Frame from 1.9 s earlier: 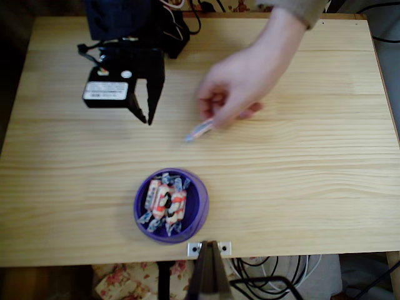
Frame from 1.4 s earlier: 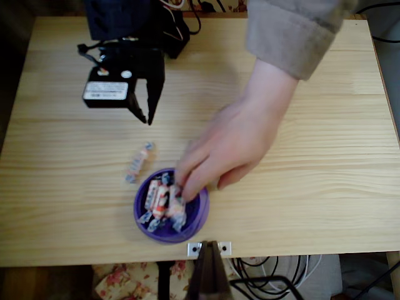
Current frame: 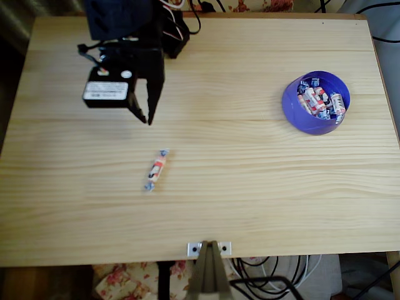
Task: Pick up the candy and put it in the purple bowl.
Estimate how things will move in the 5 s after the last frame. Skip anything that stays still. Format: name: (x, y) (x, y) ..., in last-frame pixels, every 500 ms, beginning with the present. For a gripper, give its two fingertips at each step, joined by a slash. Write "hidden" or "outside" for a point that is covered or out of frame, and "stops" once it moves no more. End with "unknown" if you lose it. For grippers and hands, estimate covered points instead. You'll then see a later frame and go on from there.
wrapped candy: (157, 170) (157, 170) (157, 170) (157, 170) (157, 170) (157, 170) (157, 170) (156, 170) (154, 169) (143, 159) (131, 146)
gripper: (149, 126)/(149, 126) (157, 125)/(157, 125) (156, 125)/(156, 125) (156, 124)/(156, 124) (181, 146)/(181, 146) (166, 169)/(155, 160) (161, 183)/(148, 172) (156, 187)/(149, 182) (158, 173)/(150, 166) (158, 173)/(154, 169) (139, 149)/(133, 146)

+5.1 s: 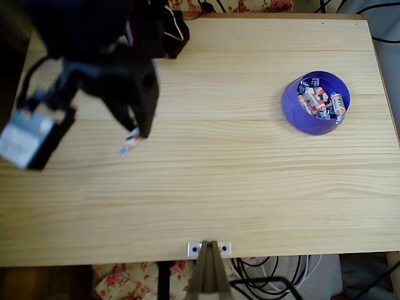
wrapped candy: (138, 134) (239, 71) (304, 46) (310, 62) (315, 77) (321, 92) stops
gripper: (144, 139)/(137, 135) (247, 75)/(238, 79) (309, 47)/(302, 53) (334, 64)/(328, 70) (347, 76)/(338, 82) (344, 81)/(336, 87) (211, 138)/(211, 138) (156, 137)/(156, 137) (157, 126)/(156, 126) stops

